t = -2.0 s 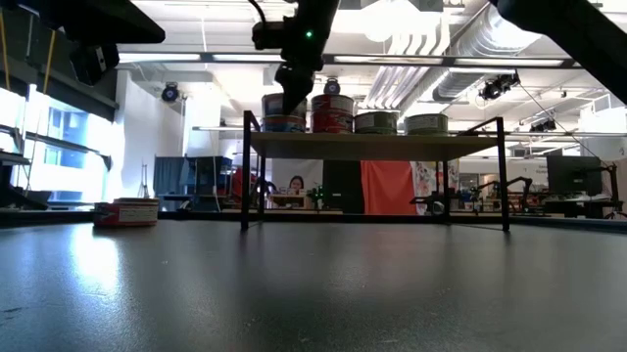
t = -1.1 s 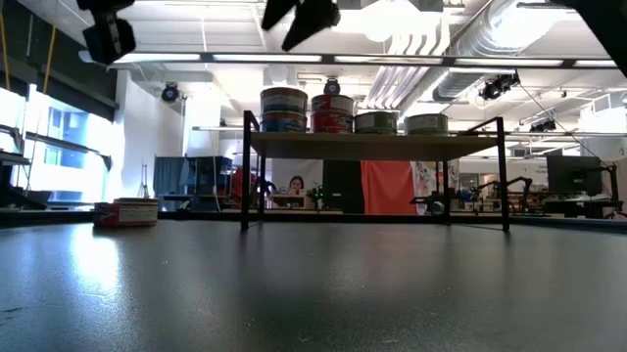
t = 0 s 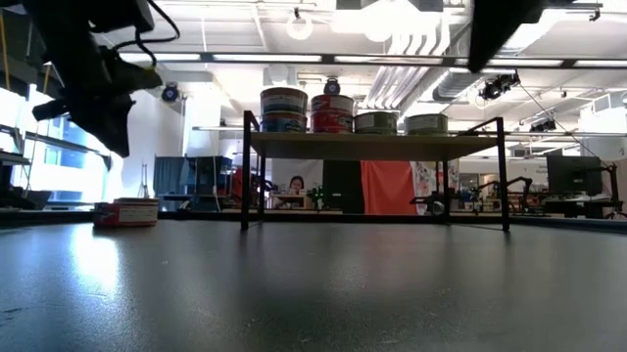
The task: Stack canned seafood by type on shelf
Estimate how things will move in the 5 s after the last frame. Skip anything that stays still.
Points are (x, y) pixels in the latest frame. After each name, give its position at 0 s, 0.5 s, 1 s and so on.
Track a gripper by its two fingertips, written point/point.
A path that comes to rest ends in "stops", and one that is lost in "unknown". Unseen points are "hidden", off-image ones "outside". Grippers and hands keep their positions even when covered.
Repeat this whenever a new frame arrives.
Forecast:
red tuna can: (125, 215) (125, 215) (128, 215) (166, 217) (255, 222) (319, 225) (345, 226) (361, 227) (363, 227) (351, 216) (352, 201)
left gripper: (125, 156)/(128, 154) (123, 177)/(127, 175) (122, 193)/(126, 192) (156, 204)/(160, 202) (243, 204)/(246, 202) (284, 196)/(287, 193) (258, 176)/(261, 172) (256, 199)/(261, 193) (294, 222)/(299, 215) (307, 234)/(312, 228) (293, 247)/(299, 241)
right gripper: (473, 72)/(470, 65) (441, 70)/(438, 65) (426, 56)/(421, 50) (416, 47)/(410, 41) outside outside outside (438, 196)/(403, 150) (420, 211)/(374, 170) (392, 188)/(342, 141) (354, 142)/(313, 80)

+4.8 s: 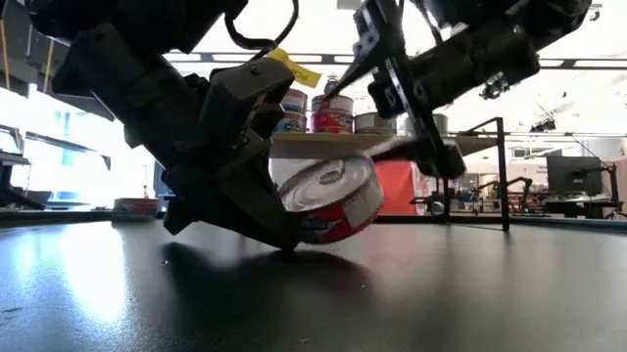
red tuna can: (331, 199) (382, 202) (383, 217) (387, 220) (393, 223) (392, 211) (376, 180) (389, 195) (380, 194) (361, 194) (362, 195)
left gripper: (292, 248)/(298, 242) (295, 244)/(300, 238) (312, 237)/(316, 231) (334, 225)/(339, 220) (355, 221)/(359, 217) (359, 239)/(363, 234) (349, 242)/(354, 236) (354, 242)/(359, 237) (317, 231)/(322, 225) (232, 203)/(237, 198) (168, 201)/(175, 195)
right gripper: (366, 156)/(322, 100) (335, 120)/(298, 51) (468, 167)/(428, 143) (455, 190)/(419, 172) (448, 215)/(414, 200) (447, 216)/(414, 196) (422, 169)/(390, 146) (423, 166)/(381, 141) (403, 154)/(376, 133) (381, 134)/(370, 114) (356, 180)/(357, 168)

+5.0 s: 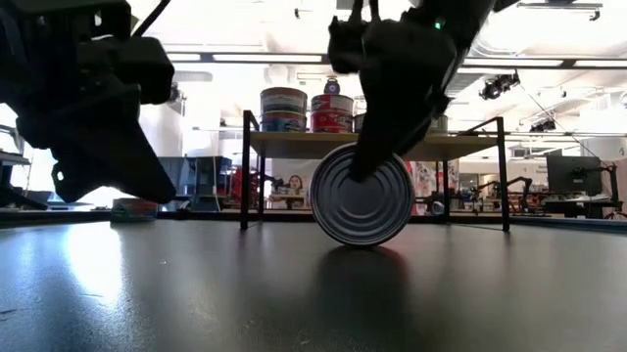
red tuna can: (362, 195) (334, 156) (334, 67) (334, 60) (333, 74) (333, 83) stops
left gripper: (168, 201)/(175, 195) (184, 110)/(189, 105) (202, 69)/(206, 63) (211, 70)/(215, 64) (218, 82)/(222, 75) (222, 89)/(226, 82) stops
right gripper: (356, 180)/(357, 168) (322, 136)/(327, 127) (327, 63)/(331, 57) (328, 61)/(333, 53) (328, 77)/(334, 66) (328, 87)/(335, 75) stops

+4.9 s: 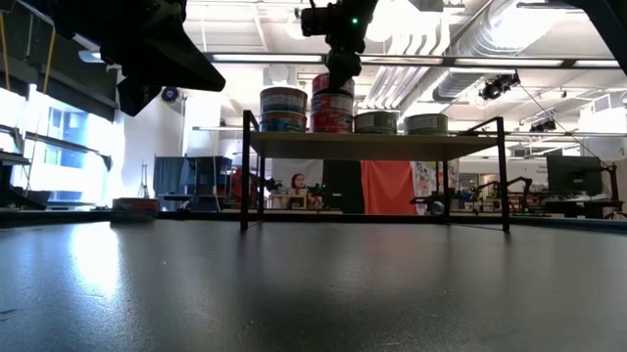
blue salmon can: (135, 209) (135, 209) (135, 209) (135, 209) (135, 209) (135, 209) (136, 209) (137, 210) (131, 211) (156, 213) (152, 215)
left gripper: (222, 89)/(226, 82) (222, 89)/(226, 82) (229, 26)/(232, 20) (193, 76)/(197, 74) (154, 154)/(158, 152) (138, 190)/(141, 190) (130, 200)/(134, 200) (132, 200)/(136, 200) (126, 198)/(131, 198) (154, 197)/(160, 194) (151, 181)/(158, 175)
right gripper: (330, 92)/(339, 78) (325, 92)/(335, 76) (310, 51)/(316, 36) (332, 39)/(319, 32) (371, 43)/(358, 34) (408, 45)/(403, 40) (414, 42)/(409, 38) outside outside (331, 37)/(327, 32) (295, 121)/(296, 106)

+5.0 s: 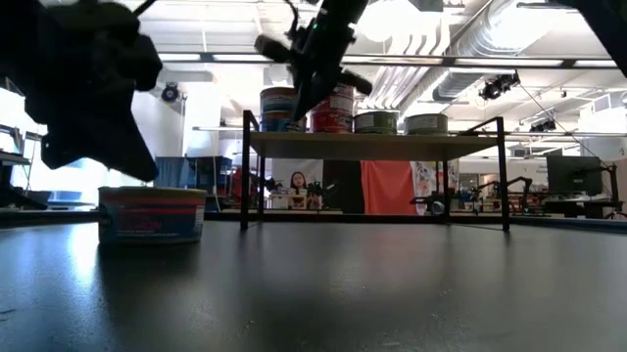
blue salmon can: (152, 215) (152, 215) (152, 215) (152, 215) (152, 215) (152, 215) (152, 215) (159, 213) (178, 207) (194, 183) (218, 191)
left gripper: (151, 181)/(158, 175) (153, 119)/(158, 114) (152, 91)/(157, 86) (122, 93)/(127, 89) (109, 88)/(114, 83) (164, 100)/(169, 95) (122, 123)/(128, 118) (108, 165)/(115, 159) (120, 198)/(127, 194) (155, 243)/(163, 237) (177, 243)/(184, 237)
right gripper: (295, 121)/(296, 106) (292, 124)/(294, 108) (285, 118)/(289, 106) (303, 84)/(304, 73) (388, 98)/(385, 89) (440, 96)/(435, 91) (374, 130)/(369, 124) (269, 176)/(265, 169) (249, 196)/(244, 188) (249, 171)/(245, 164) (262, 171)/(257, 166)

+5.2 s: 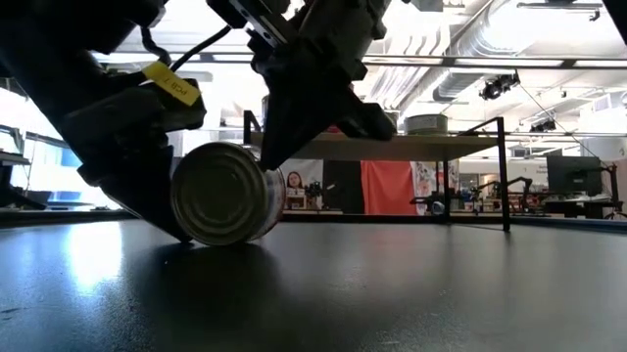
blue salmon can: (228, 194) (251, 195) (247, 195) (247, 195) (252, 152) (257, 109) (280, 41) (283, 66) (286, 79) stops
left gripper: (186, 242)/(192, 238) (187, 242)/(195, 235) (185, 242)/(193, 235) (185, 242)/(193, 235) (164, 196)/(171, 189) (143, 149)/(150, 143) (160, 61)/(165, 55) (169, 46)/(174, 39) (166, 45)/(171, 38) stops
right gripper: (267, 171)/(262, 166) (274, 88)/(264, 71) (280, 128)/(269, 97) (264, 166)/(252, 147) (260, 128)/(258, 113) (257, 89)/(265, 80) (275, 36)/(281, 30) (281, 69)/(286, 59) (285, 84)/(290, 72) (287, 87)/(292, 74) (287, 89)/(292, 76)

